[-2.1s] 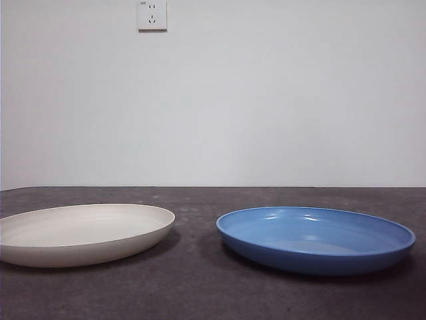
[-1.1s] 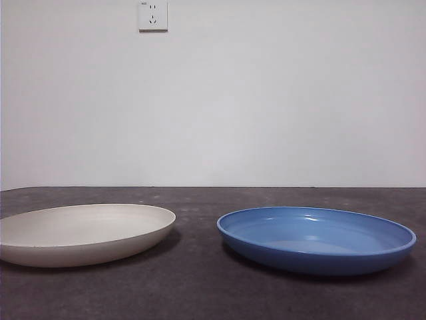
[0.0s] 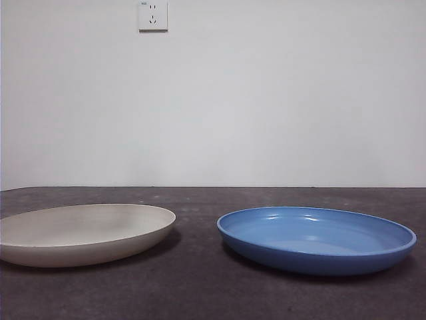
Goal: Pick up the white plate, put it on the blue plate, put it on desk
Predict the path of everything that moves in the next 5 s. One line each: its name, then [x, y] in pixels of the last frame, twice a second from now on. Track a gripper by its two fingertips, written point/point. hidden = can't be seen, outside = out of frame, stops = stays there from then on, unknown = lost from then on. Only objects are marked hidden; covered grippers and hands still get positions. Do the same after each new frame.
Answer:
white plate: [81, 235] [81, 235] [81, 235] [81, 235] [81, 235] [81, 235] [83, 234] [95, 226] [117, 197] [184, 160] [270, 136]
left gripper: outside [51, 13]/[0, 30] [40, 37]/[0, 65] [57, 84]/[0, 115] [62, 145]/[0, 176] [65, 184]/[0, 215] [57, 201]/[4, 224] [37, 213]/[20, 216] [50, 195]/[35, 200] [112, 157]/[101, 164] [191, 135]/[181, 142]

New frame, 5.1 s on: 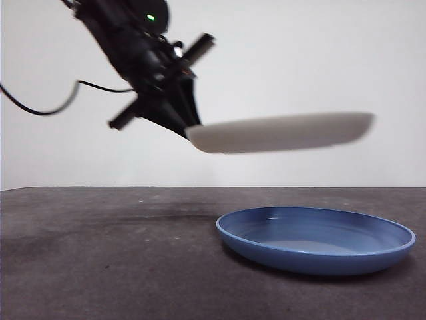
white plate: [280, 133] [324, 194] [319, 220] [320, 221] [312, 227] stops
left gripper: [200, 132]/[191, 139] [238, 185]/[228, 188] [236, 202]/[225, 200] [238, 201]/[225, 200] [262, 172]/[221, 191] [263, 114]/[205, 147] [219, 27]/[161, 55] outside outside outside outside
right gripper: outside outside outside outside outside outside outside outside outside [379, 32]/[425, 69] [356, 103]/[415, 141]

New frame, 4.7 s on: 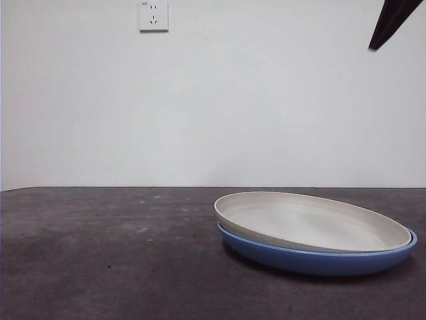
white plate: [312, 227] [312, 227] [312, 227] [312, 227] [312, 227] [305, 226] [278, 204] [227, 191] [192, 219] [196, 225] [197, 227]
blue plate: [316, 240] [316, 240] [316, 240] [316, 240] [316, 240] [310, 239] [282, 215] [230, 202] [195, 231] [198, 236] [199, 239]
right gripper: [371, 50]/[425, 87] [350, 127]/[410, 164] [337, 171]/[398, 205] [335, 199]/[396, 229] [345, 216]/[386, 224] [357, 223]/[379, 224] [343, 207]/[355, 207] [298, 196]/[311, 196] [268, 221]/[281, 220] [258, 219]/[294, 234] [260, 159]/[317, 189]

